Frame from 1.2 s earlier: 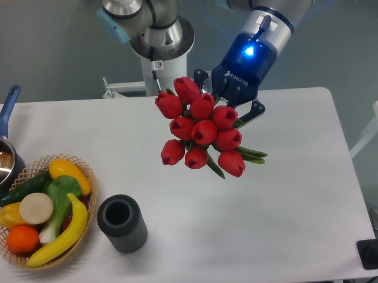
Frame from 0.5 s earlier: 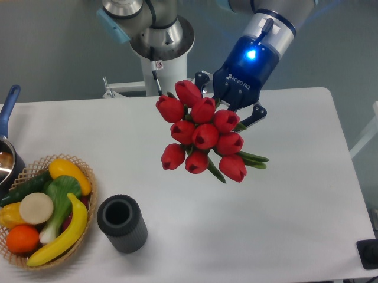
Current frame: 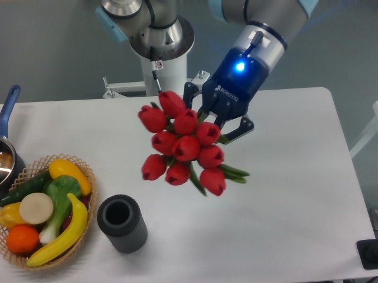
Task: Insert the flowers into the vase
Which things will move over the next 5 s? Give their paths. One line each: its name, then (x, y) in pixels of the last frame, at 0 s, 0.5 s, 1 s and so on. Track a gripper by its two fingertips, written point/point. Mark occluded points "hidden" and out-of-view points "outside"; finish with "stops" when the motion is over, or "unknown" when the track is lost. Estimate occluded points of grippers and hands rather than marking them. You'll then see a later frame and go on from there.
red tulip bouquet: (188, 144) (152, 150) (116, 156) (95, 157) (87, 159) (89, 164) (94, 179) (94, 186) (94, 192) (97, 200) (105, 209)
gripper: (196, 157)/(182, 147) (173, 163)/(159, 152) (139, 179)/(128, 167) (109, 183)/(100, 170) (98, 184)/(91, 169) (100, 192)/(93, 177) (104, 205)/(97, 189) (96, 205)/(89, 190) (96, 211)/(89, 195) (102, 213)/(95, 197) (108, 219)/(101, 204)

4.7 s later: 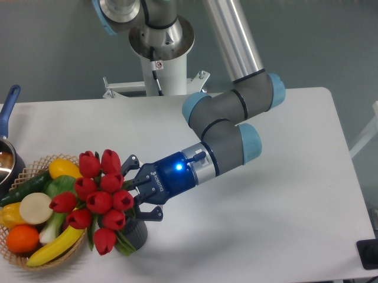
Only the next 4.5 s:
red tulip bouquet: (100, 204) (109, 212) (115, 216) (117, 216) (116, 216) (114, 213) (113, 209) (121, 206) (119, 200) (117, 195)
gripper: (104, 216)/(98, 201) (111, 223)/(105, 208) (117, 225)/(111, 210) (119, 224)/(112, 210) (117, 226)/(111, 211) (117, 227)/(108, 207) (121, 229)/(108, 202) (128, 233)/(110, 196) (132, 230)/(113, 195) (143, 224)/(122, 192)

